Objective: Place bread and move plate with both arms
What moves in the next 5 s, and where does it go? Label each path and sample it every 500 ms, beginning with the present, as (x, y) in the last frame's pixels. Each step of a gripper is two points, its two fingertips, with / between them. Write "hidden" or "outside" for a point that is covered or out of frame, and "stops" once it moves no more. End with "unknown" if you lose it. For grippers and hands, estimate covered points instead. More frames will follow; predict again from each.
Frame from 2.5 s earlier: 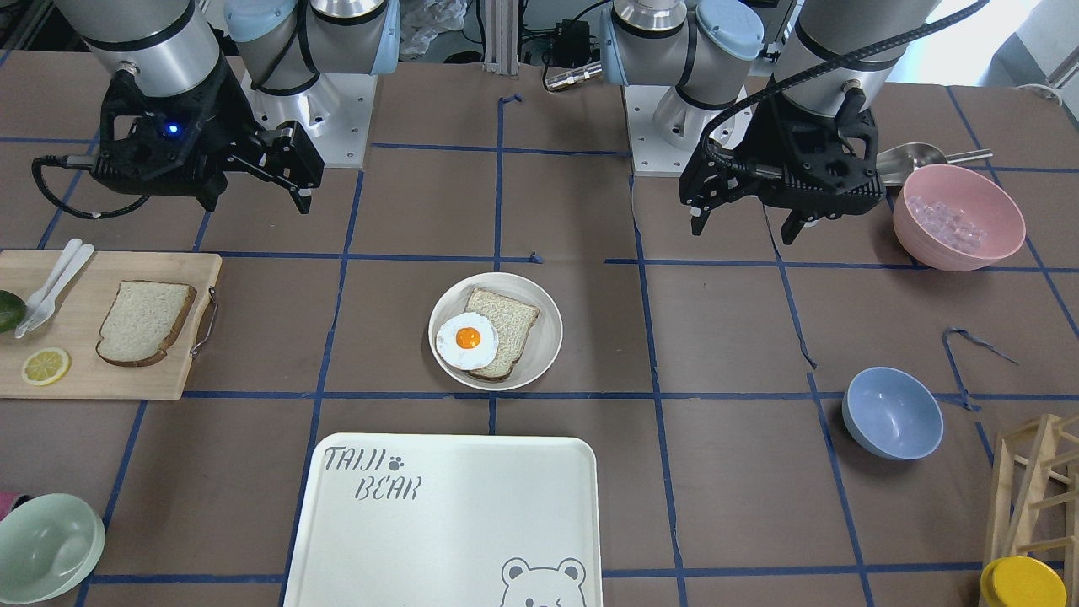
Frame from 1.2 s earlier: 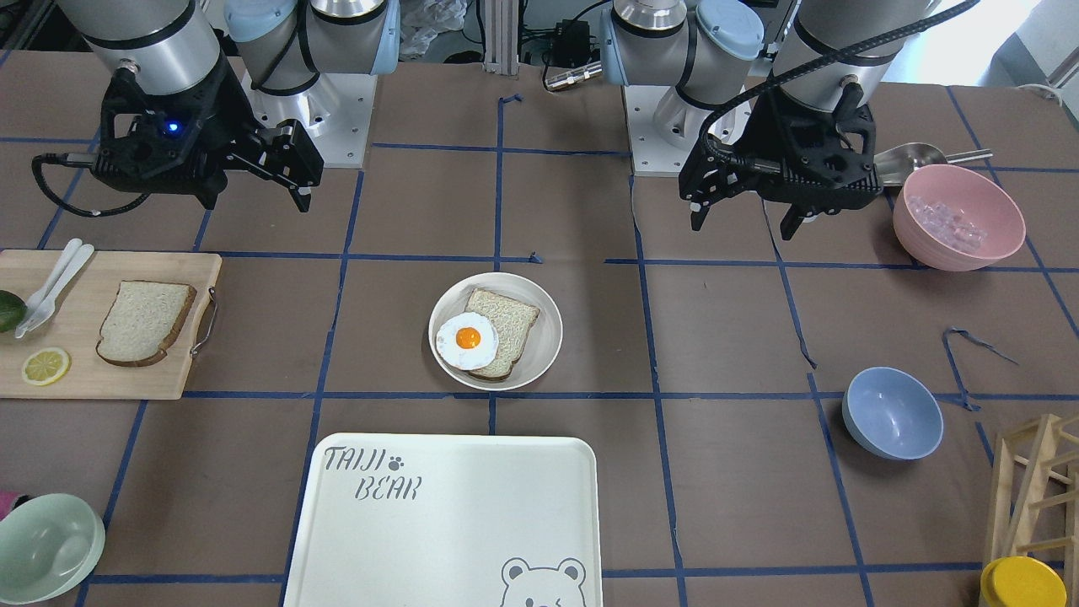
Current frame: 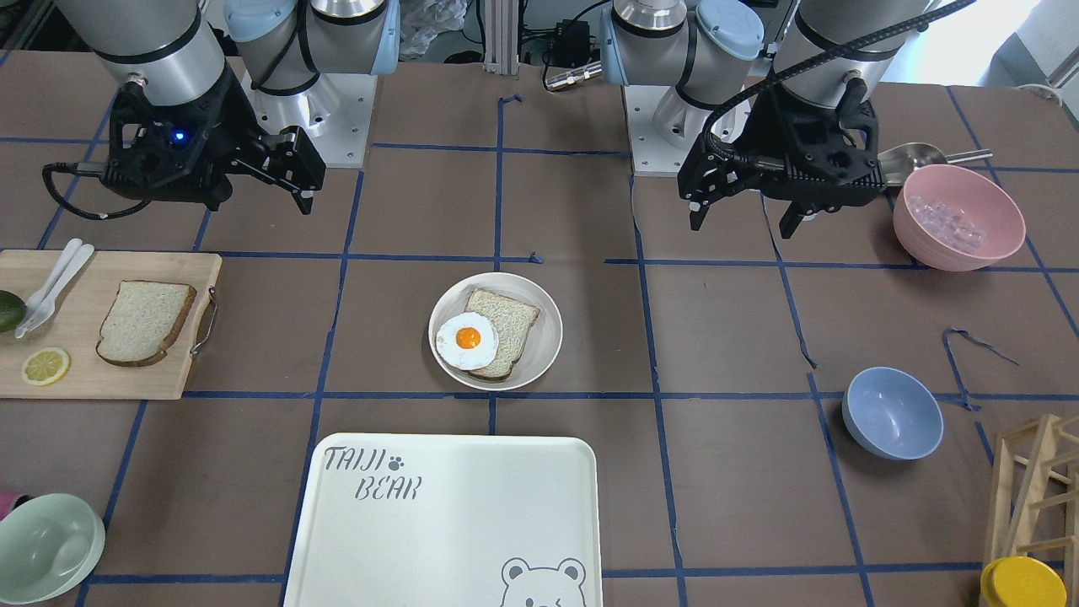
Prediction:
robot's left gripper: (781, 231)/(699, 225) (771, 228)/(690, 221) (769, 224)/(688, 218) (770, 224)/(689, 217) (771, 215)/(690, 209) stops
robot's right gripper: (306, 209)/(222, 205) (270, 233)/(188, 218) (196, 289)/(125, 265) (181, 347)/(126, 323) (171, 376)/(125, 353) (165, 382)/(126, 363) (161, 378)/(127, 360) (167, 370)/(136, 354) (155, 360)/(151, 358) (153, 353)/(149, 351) (131, 343)/(130, 342)

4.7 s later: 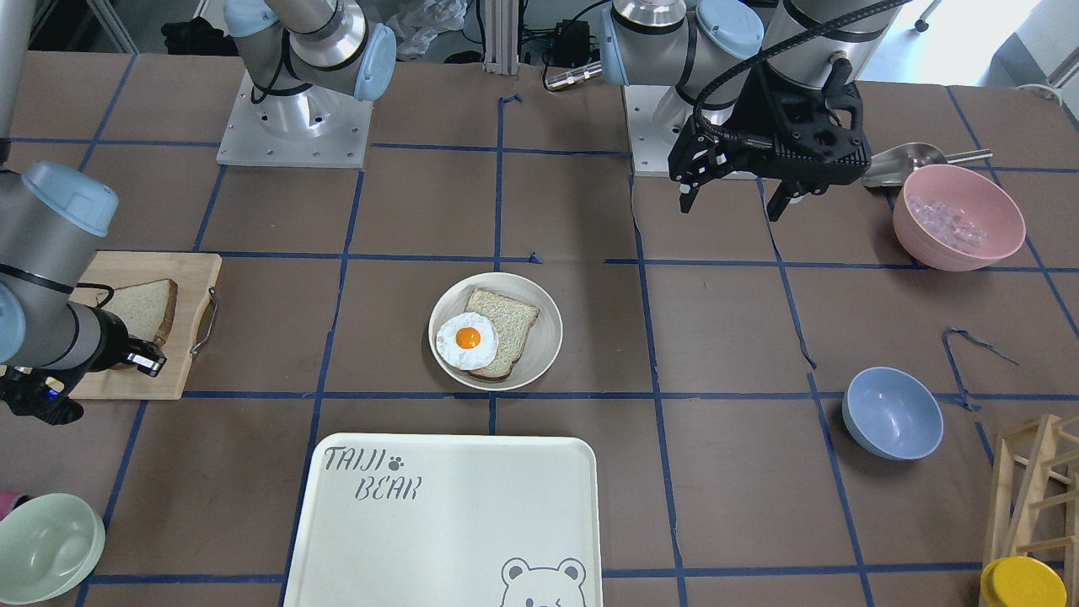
slice of bread: (133, 315) (129, 313) (145, 310) (199, 305) (338, 299) (411, 301) (468, 304) (471, 304) (474, 305) (478, 311) (481, 319)
robot's right gripper: (148, 349)/(144, 347) (120, 340)/(118, 339) (118, 332)/(116, 331) (211, 318)/(210, 317) (333, 307)/(332, 306) (424, 297)/(423, 295) (456, 311)/(455, 309) (465, 316)/(464, 314) (465, 314)/(464, 313) (474, 333)/(474, 331) (483, 354)/(477, 344)

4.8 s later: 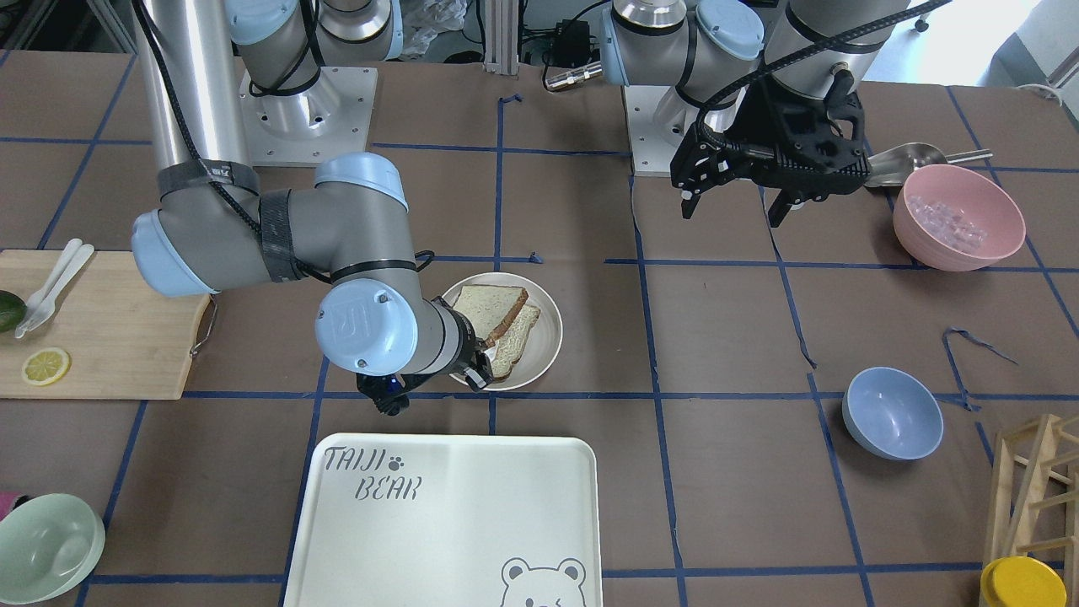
slice of bread: (480, 319) (482, 320) (483, 321) (484, 322) (484, 322) (484, 322) (484, 322) (484, 322) (482, 332) (480, 344) (474, 353)
round white plate: (496, 330) (496, 330) (496, 330) (496, 330) (496, 330) (496, 330) (496, 330) (496, 330) (495, 339) (493, 348) (488, 356)
slice of bread: (496, 330) (496, 330) (496, 330) (496, 330) (496, 330) (496, 330) (496, 330) (496, 330) (493, 340) (491, 352) (484, 361)
fried egg: hidden hidden (467, 341) (467, 341) (467, 341) (467, 341) (467, 341) (467, 341) (466, 350) (464, 362) (459, 372)
robot's left gripper: (768, 220)/(689, 214) (769, 220)/(690, 213) (765, 218)/(686, 211) (743, 229)/(670, 229) (685, 255)/(623, 262) (623, 286)/(568, 296) (604, 306)/(552, 317) (585, 316)/(539, 325) (574, 321)/(545, 326) (560, 327)/(557, 328) (553, 337)/(551, 337)
robot's right gripper: (480, 347)/(479, 345) (491, 371)/(469, 338) (457, 370)/(426, 338) (371, 354)/(305, 328) (316, 281)/(236, 273) (306, 236)/(222, 230) (304, 234)/(219, 228) (304, 240)/(219, 235) (303, 245)/(217, 240) (303, 240)/(216, 235) (303, 237)/(216, 233)

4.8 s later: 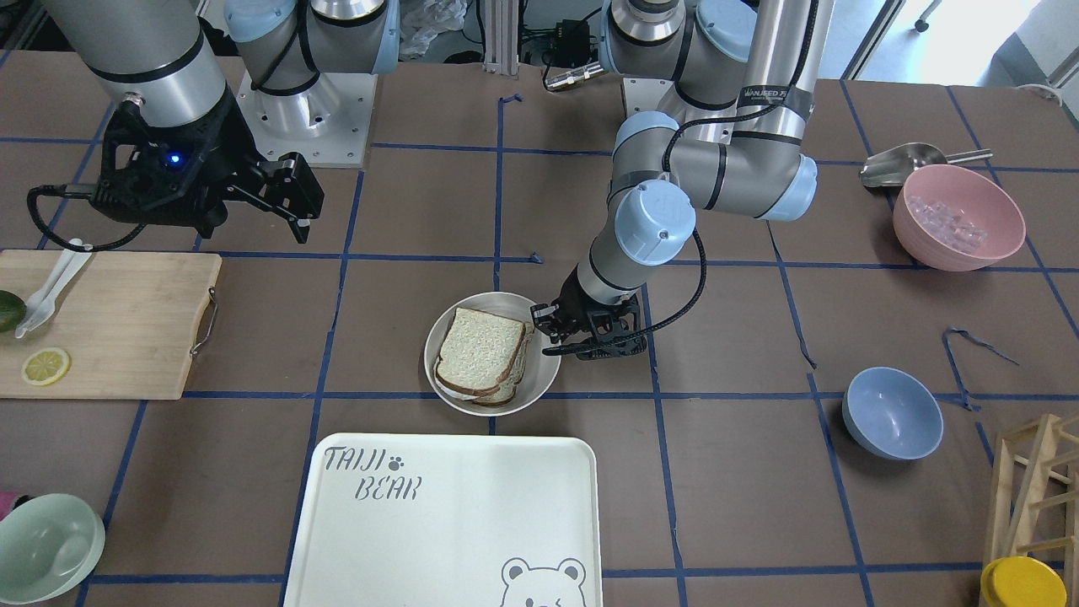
slice of bread: (479, 351) (467, 357) (458, 381) (455, 437) (454, 490) (455, 519) (456, 534) stops
round white plate: (492, 354) (480, 359) (472, 382) (470, 439) (469, 491) (469, 518) (469, 531) stops
slice of bread: (489, 359) (477, 365) (468, 389) (466, 446) (464, 498) (465, 526) (466, 540) stops
fried egg: (464, 369) (450, 376) (441, 403) (439, 464) (437, 520) (438, 549) (439, 564) stops
robot's left gripper: (558, 335)/(555, 335) (543, 337)/(540, 337) (540, 350)/(538, 350) (543, 408)/(540, 409) (544, 474)/(541, 475) (544, 491)/(541, 492) (542, 499)/(540, 500) (546, 495)/(539, 498) (574, 460)/(522, 477) (593, 362)/(533, 373) (655, 247)/(588, 252)

